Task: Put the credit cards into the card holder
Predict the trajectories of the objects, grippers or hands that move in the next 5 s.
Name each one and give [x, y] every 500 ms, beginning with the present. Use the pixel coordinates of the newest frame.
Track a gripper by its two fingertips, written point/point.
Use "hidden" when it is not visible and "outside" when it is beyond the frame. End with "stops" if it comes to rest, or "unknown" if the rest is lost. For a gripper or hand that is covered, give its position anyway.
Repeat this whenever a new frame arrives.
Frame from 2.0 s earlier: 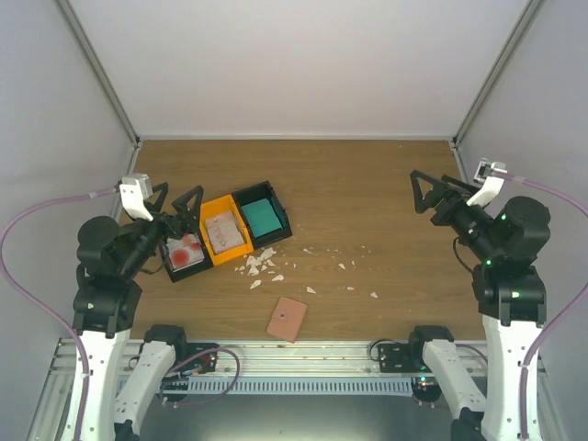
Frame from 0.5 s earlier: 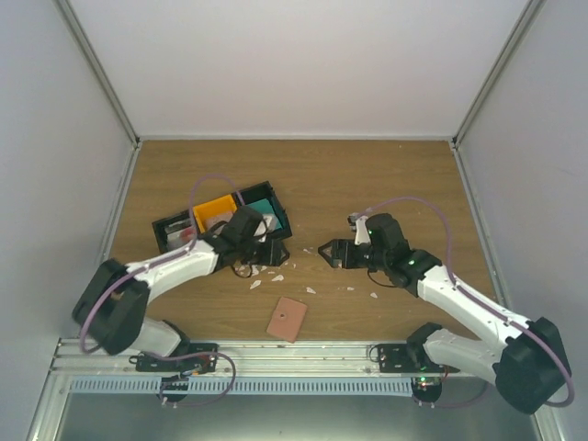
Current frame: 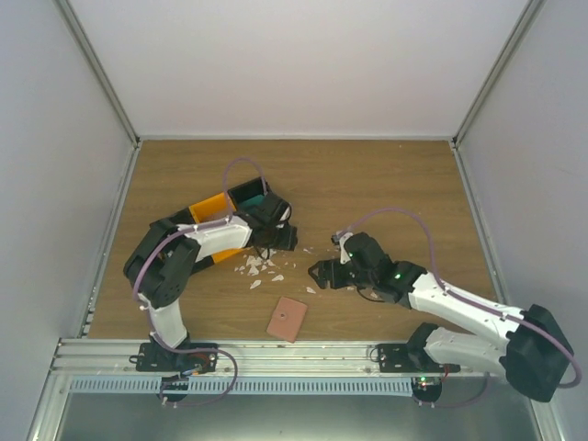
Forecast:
pink card holder: [287, 319] [287, 319] [287, 319] [289, 312] [298, 290] [300, 279] [293, 280] [290, 283] [288, 281] [285, 277] [284, 274]
black and orange three-bin tray: [219, 221] [207, 214] [202, 216] stops
robot's left gripper: [278, 239]/[296, 241] [269, 213]/[288, 215] [264, 206]/[286, 206] [256, 230]/[278, 228] [249, 253]/[271, 248] [263, 277]/[283, 272] [267, 283]/[285, 278] [266, 276]/[286, 273] [258, 281]/[279, 277] [263, 291]/[280, 283] [274, 286]/[284, 281]
robot's right gripper: [309, 271]/[333, 266] [284, 317]/[309, 292] [281, 337]/[301, 306] [282, 328]/[305, 300] [283, 281]/[314, 267] [319, 260]/[331, 259] [312, 281]/[323, 279] [305, 284]/[321, 280] [290, 267]/[307, 262] [293, 281]/[305, 278] [291, 284]/[300, 281]

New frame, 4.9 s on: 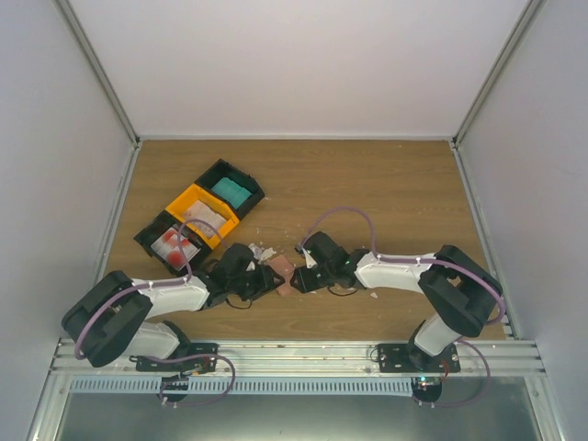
pink card holder: [284, 275] [284, 271] [288, 264] [288, 264] [288, 265] [288, 267] [285, 267] [281, 266] [281, 265] [287, 266] [288, 267]
robot's left gripper: [274, 286]/[284, 280] [281, 281]/[281, 280] [285, 273]/[285, 273] [283, 274]/[284, 274] [283, 275]/[284, 275] [283, 277]/[284, 276] [271, 281]/[289, 278] [265, 268]/[284, 264] [259, 267]/[276, 263] [259, 266]/[267, 264] [267, 271]/[276, 268]
robot's right gripper: [291, 284]/[300, 281] [290, 282]/[306, 278] [288, 262]/[308, 258] [304, 255]/[321, 253] [300, 263]/[308, 262] [299, 265]/[303, 264] [305, 261]/[306, 261] [303, 258]/[304, 257] [304, 255]/[306, 255] [320, 261]/[322, 261] [323, 269]/[325, 269]

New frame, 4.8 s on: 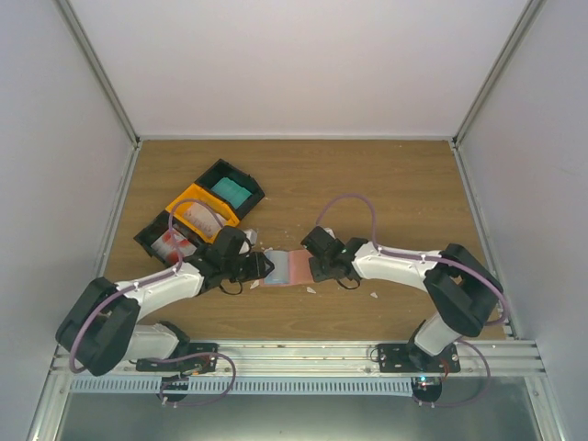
robot's left gripper: [262, 269]/[273, 266] [276, 270]/[284, 269] [295, 261]/[304, 260] [306, 264]/[312, 263] [303, 261]/[309, 260] [286, 251]/[293, 251] [279, 259]/[286, 258] [289, 266]/[295, 265] [275, 255]/[282, 253] [287, 266]/[294, 265] [301, 274]/[308, 273]
robot's right gripper: [322, 266]/[324, 266] [322, 269]/[324, 268] [318, 253]/[335, 251] [325, 254]/[330, 254] [310, 273]/[311, 272] [304, 263]/[307, 262] [273, 277]/[277, 275] [282, 278]/[287, 276] [292, 268]/[300, 266] [297, 256]/[310, 255] [305, 244]/[315, 245]

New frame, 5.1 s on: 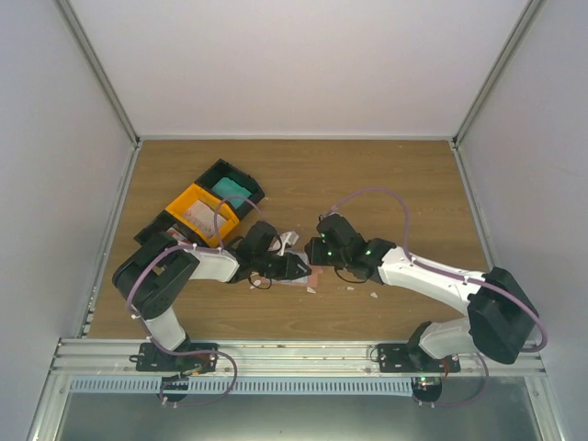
pink card holder: [290, 268] [290, 268] [290, 268] [290, 268] [296, 267] [305, 266] [312, 265] stops
black and orange three-bin tray: [199, 217] [199, 217] [199, 217] [199, 217] [199, 217] [199, 217] [199, 217] [199, 217] [199, 217] [199, 217] [214, 210]
red credit card: [175, 248] [175, 248] [175, 248] [175, 248] [175, 248] [175, 248] [175, 248] hidden hidden [175, 248] [199, 245]
robot's left gripper: [303, 273]/[311, 272] [308, 274]/[313, 273] [302, 280]/[304, 280] [273, 262]/[290, 259] [266, 269]/[277, 267] [277, 272]/[286, 270] [283, 271]/[291, 270] [281, 263]/[295, 261] [218, 239]/[234, 232] [190, 249]/[198, 244] [206, 240]/[220, 235]
robot's right gripper: [306, 248]/[316, 248] [309, 253]/[314, 254] [306, 266]/[307, 266] [304, 263]/[316, 263] [307, 263]/[321, 263] [311, 252]/[326, 251] [304, 258]/[313, 256] [310, 272]/[329, 268] stops

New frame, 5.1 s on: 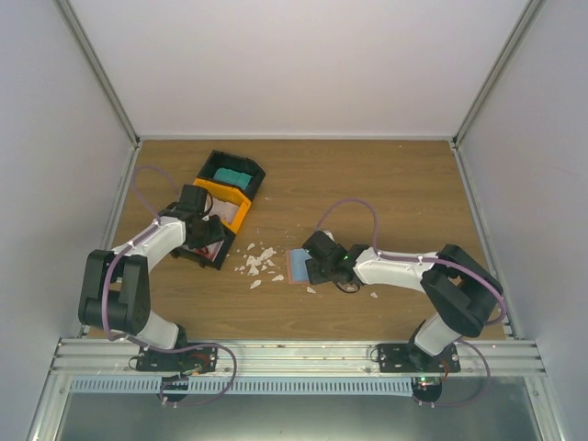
robot's left gripper: [210, 239]/[223, 234] [212, 233]/[229, 227] [218, 244]/[236, 240] [223, 244]/[238, 242] [224, 244]/[233, 242] [225, 243]/[229, 243] [221, 245]/[234, 244] [224, 245]/[232, 244] stops

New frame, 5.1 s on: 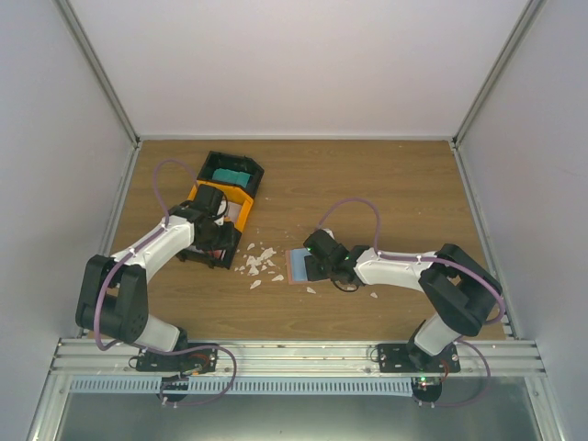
red credit card: [209, 245] [211, 245] [216, 238] [239, 224] [272, 240] [300, 253] [304, 251] [320, 247] [326, 264] [317, 260] [312, 262]
robot's left gripper: [227, 243]/[231, 242] [224, 241]/[227, 241] [214, 228]/[215, 228] [238, 223]/[239, 223] [283, 255]/[283, 255] [296, 249]/[296, 249] [299, 247]/[299, 247] [284, 256]/[296, 250] [291, 266]/[296, 264] stops
robot's right gripper: [306, 267]/[324, 264] [306, 267]/[324, 264] [310, 266]/[328, 263] [319, 250]/[338, 248] [318, 261]/[336, 259] [305, 255]/[310, 254] [304, 255]/[306, 255] [320, 250]/[320, 250] [329, 266]/[329, 266] [318, 262]/[319, 263] [311, 265]/[311, 265]

